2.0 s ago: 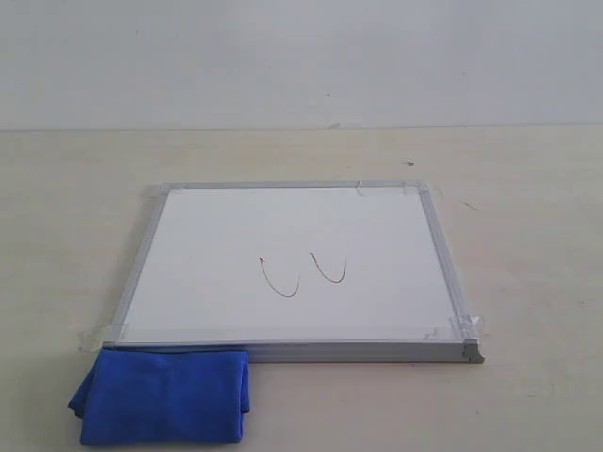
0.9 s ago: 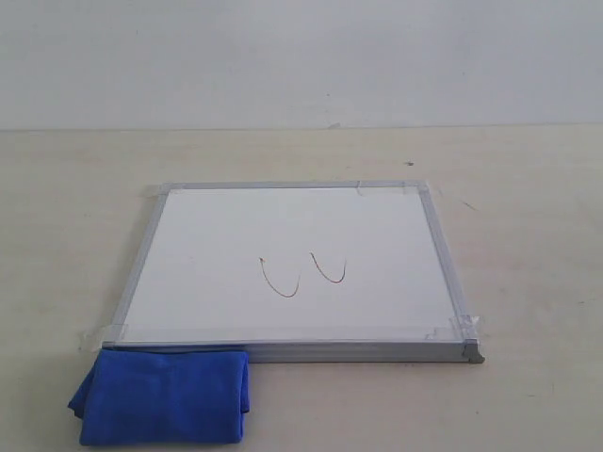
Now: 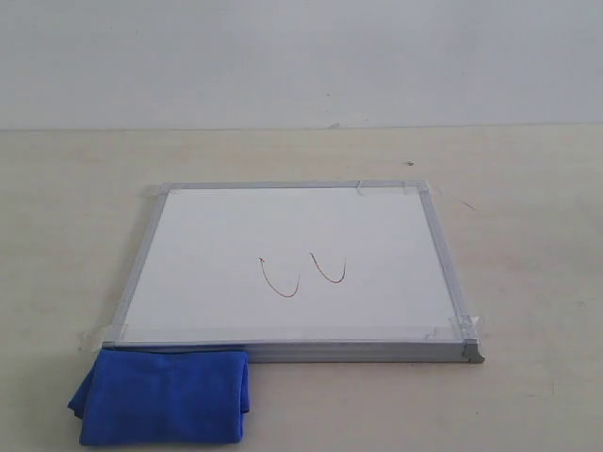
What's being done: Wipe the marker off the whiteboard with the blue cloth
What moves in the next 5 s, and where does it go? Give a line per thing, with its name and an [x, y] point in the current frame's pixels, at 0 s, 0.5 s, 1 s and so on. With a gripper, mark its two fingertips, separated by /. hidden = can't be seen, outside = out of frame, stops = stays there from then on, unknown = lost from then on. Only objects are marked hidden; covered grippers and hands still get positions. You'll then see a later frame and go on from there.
blue cloth: [163, 396] [163, 396] [163, 396] [163, 396] [163, 396] [163, 396] [163, 396] [163, 396] [162, 396] [151, 408] [274, 252]
robot's right gripper: outside outside outside [205, 289]/[233, 244] [142, 406]/[174, 344] outside/[153, 384] [145, 443]/[160, 369] [147, 438]/[166, 356] [152, 448]/[170, 370] [154, 427]/[158, 414] [255, 227]/[262, 219]

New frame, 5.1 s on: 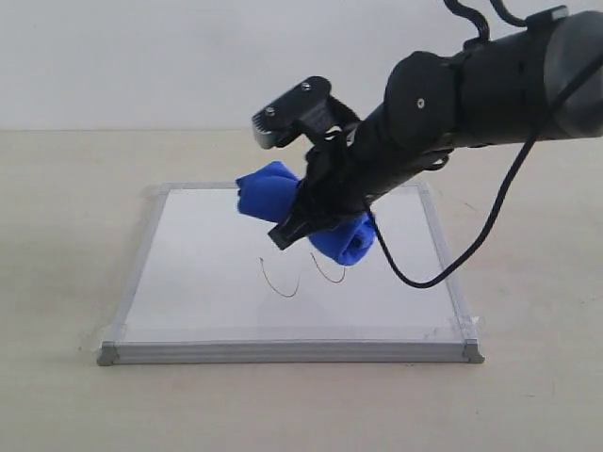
blue cloth: [305, 213] [351, 255] [317, 279] [363, 243] [355, 230] [340, 227] [308, 256] [310, 251] [296, 251] [297, 248] [306, 245]
robot's right gripper: [296, 218]/[303, 212] [339, 260]/[346, 254] [285, 309]/[291, 303] [353, 261]/[360, 257] [296, 296]/[302, 289] [333, 236]/[340, 231] [270, 290]/[277, 285] [329, 248]/[336, 242] [264, 281]/[270, 274] [331, 237]/[339, 233] [218, 315]/[225, 310]

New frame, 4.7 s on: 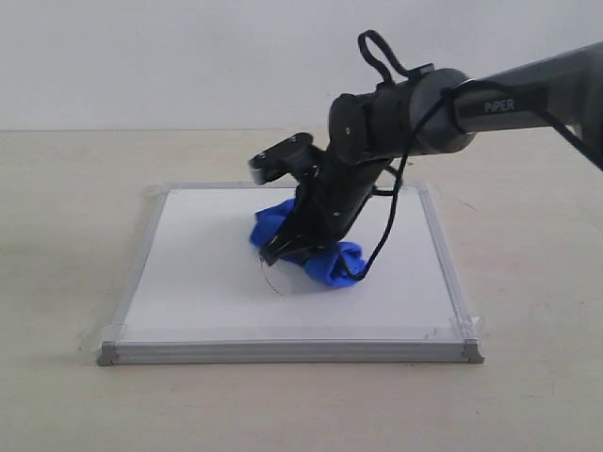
blue cloth: [308, 244] [304, 246] [244, 280] [237, 271] [266, 245] [297, 229] [252, 254] [264, 258] [295, 255] [326, 252] [354, 241]
robot's right gripper: [298, 258]/[305, 253] [271, 276]/[277, 270] [235, 298]/[242, 292] [228, 294]/[234, 287] [277, 247]/[283, 241] [268, 250]/[274, 244] [235, 275]/[240, 268] [316, 256]/[323, 250] [236, 308]/[242, 301] [308, 275]/[314, 269] [314, 266]/[320, 259]

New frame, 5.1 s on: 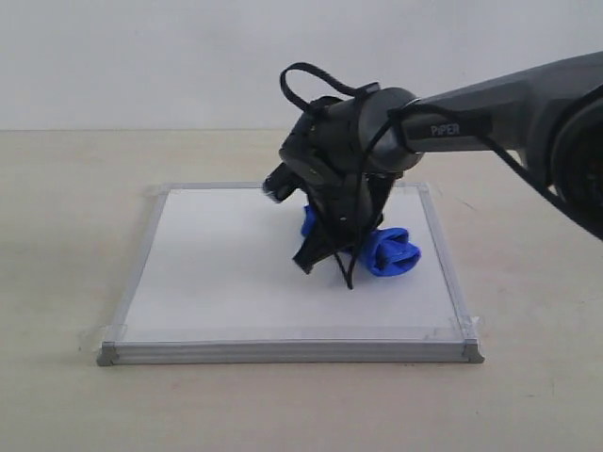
blue cloth: [360, 239] [403, 245] [446, 250] [481, 254] stops
robot's right gripper: [353, 248]/[359, 242] [460, 210]/[469, 206] [476, 240]/[486, 237] [450, 241]/[493, 233] [466, 227]/[466, 227] [462, 235]/[462, 235] [487, 258]/[487, 258] [492, 246]/[492, 246] [474, 182]/[474, 182] [434, 150]/[434, 150] [443, 117]/[443, 117]

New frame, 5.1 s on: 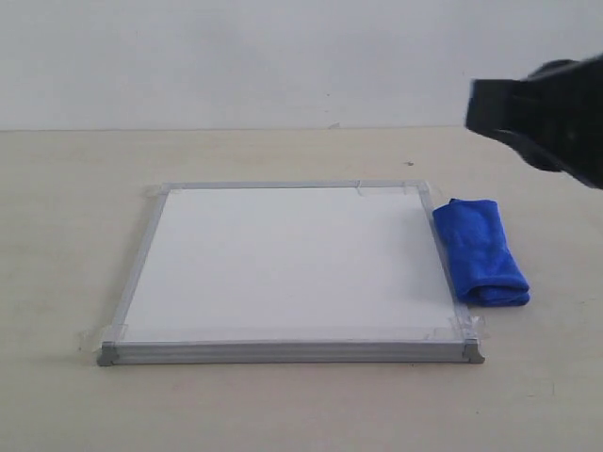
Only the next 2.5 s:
robot's right gripper: [475, 111]/[475, 111] outside outside outside stops

